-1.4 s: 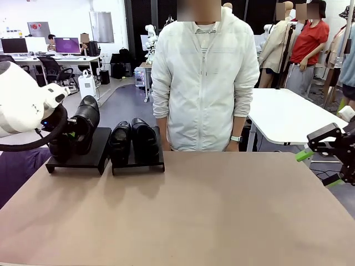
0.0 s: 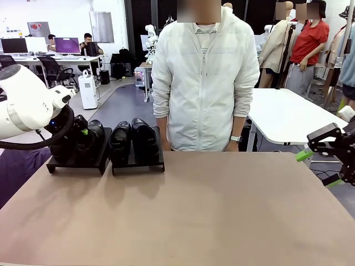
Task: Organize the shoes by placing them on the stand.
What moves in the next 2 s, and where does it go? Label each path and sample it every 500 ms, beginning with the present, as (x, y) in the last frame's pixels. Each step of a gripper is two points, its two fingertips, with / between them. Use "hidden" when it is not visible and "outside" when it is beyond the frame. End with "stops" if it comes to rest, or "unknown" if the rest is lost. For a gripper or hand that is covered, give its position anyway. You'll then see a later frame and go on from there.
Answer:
robot's left gripper: (86, 132)/(69, 134) (77, 123)/(58, 129) (27, 137)/(6, 148) (22, 177)/outside (18, 168)/outside

